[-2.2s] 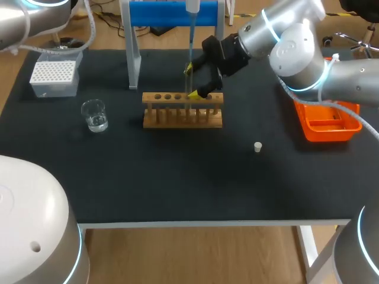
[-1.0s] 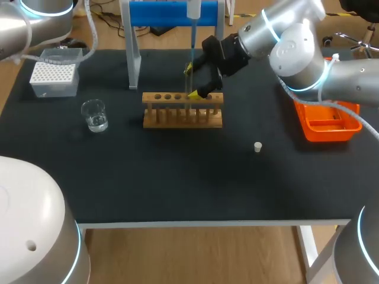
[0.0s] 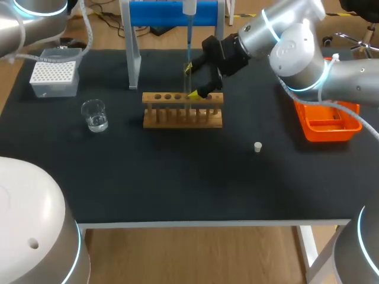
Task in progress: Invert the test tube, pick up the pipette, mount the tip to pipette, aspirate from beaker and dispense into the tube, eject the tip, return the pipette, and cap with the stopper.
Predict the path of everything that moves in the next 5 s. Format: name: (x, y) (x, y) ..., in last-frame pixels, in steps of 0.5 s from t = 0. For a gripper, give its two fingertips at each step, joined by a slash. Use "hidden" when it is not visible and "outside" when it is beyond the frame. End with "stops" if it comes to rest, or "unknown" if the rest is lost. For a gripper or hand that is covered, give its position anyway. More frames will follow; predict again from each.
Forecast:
white and blue pipette: (189, 5) (189, 7) (189, 8) (189, 7) (189, 7) (190, 8) (190, 9) (191, 10) (190, 12) (189, 15) (189, 18)
robot's left gripper: outside outside outside outside outside outside outside outside outside outside outside/(195, 5)

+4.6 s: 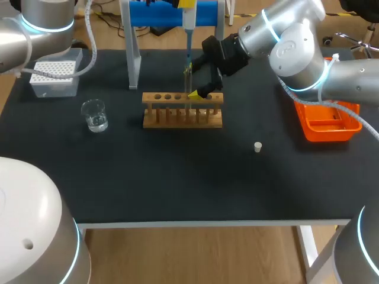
white and blue pipette: (189, 15) (189, 19) (189, 22) (190, 25) (190, 27) stops
robot's left gripper: outside/(195, 1) outside/(195, 5) (195, 4)/(195, 9) (197, 8)/(197, 13) (196, 9)/(196, 15) stops
robot's right gripper: (188, 97)/(184, 76) (188, 97)/(184, 76) (188, 97)/(184, 76) (188, 97)/(184, 76) (188, 97)/(184, 76) (188, 97)/(184, 76) (188, 97)/(184, 76) (188, 97)/(184, 76) (188, 97)/(184, 76) (193, 93)/(191, 72) (208, 76)/(209, 55)

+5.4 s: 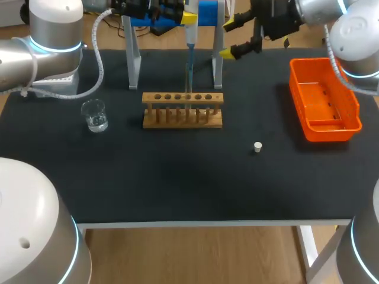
robot's right gripper: (219, 55)/(222, 31) (227, 43)/(231, 18) (227, 40)/(231, 15) (224, 13)/outside outside outside outside outside outside outside outside

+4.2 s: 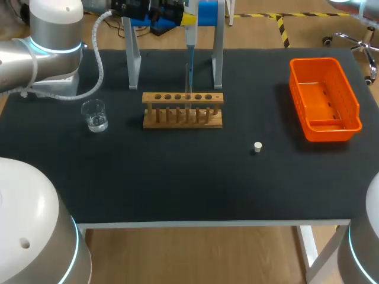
robot's right gripper: outside outside outside outside outside (226, 27)/(227, 6) (225, 63)/(224, 41) (212, 80)/(212, 58) (201, 89)/(203, 69) (195, 89)/(199, 70) (195, 90)/(199, 70)

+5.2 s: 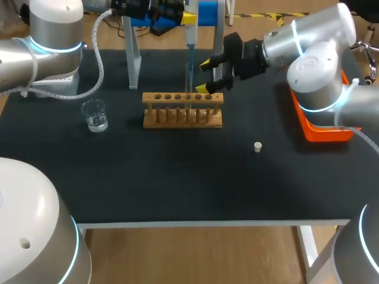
white and blue pipette: (191, 29) (192, 28) (193, 27) (194, 25) (195, 22) (196, 18) (197, 15) (198, 13) (198, 11) (197, 13) (189, 29)
robot's left gripper: (197, 12)/(197, 17) (197, 11)/(197, 16) (199, 9)/(200, 14) (201, 7)/(201, 13) (203, 4)/(203, 10) outside/(205, 5) outside/(205, 3) outside outside outside outside

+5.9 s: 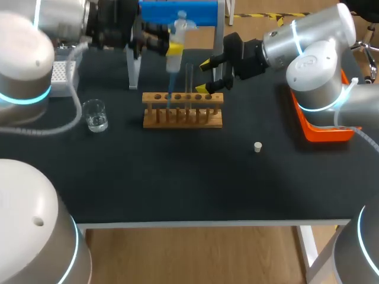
white and blue pipette: (175, 57) (179, 87) (181, 93) stops
robot's left gripper: (182, 40)/(183, 47) (185, 70)/(186, 78) (186, 76)/(187, 84) stops
robot's right gripper: (195, 90)/(199, 70) (195, 90)/(199, 70) (195, 90)/(199, 70) (195, 90)/(199, 70) (195, 90)/(199, 70) (196, 90)/(199, 70) (217, 97)/(220, 77) (235, 109)/(232, 86) (220, 109)/(215, 85) (208, 112)/(202, 87) (192, 113)/(188, 88)

